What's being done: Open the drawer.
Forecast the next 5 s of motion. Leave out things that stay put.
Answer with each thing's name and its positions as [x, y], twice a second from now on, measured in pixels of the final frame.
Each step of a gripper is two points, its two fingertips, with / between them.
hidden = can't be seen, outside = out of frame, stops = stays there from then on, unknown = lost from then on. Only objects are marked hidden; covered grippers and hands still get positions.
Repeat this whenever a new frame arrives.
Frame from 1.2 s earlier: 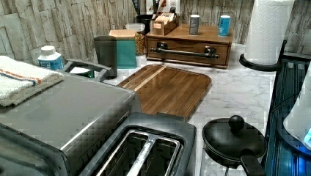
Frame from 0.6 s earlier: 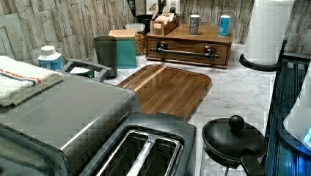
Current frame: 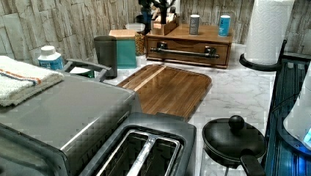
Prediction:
black robot gripper: [147, 31]/[164, 24] [157, 39]/[165, 31] [163, 40]/[171, 32] [170, 41]/[176, 33] [170, 52]/[176, 43] [168, 58]/[174, 49] [168, 60]/[175, 51] [171, 65]/[175, 56] [174, 69]/[176, 60] [175, 69]/[176, 64] [173, 71]/[174, 67]

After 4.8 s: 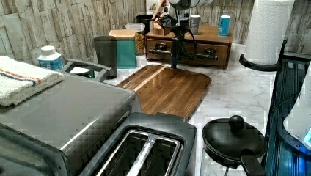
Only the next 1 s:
wooden drawer with metal handle: [188, 50] [186, 53] [183, 58]
black robot gripper: [173, 69]/[174, 66] [172, 74]/[173, 70] [169, 81]/[171, 77]

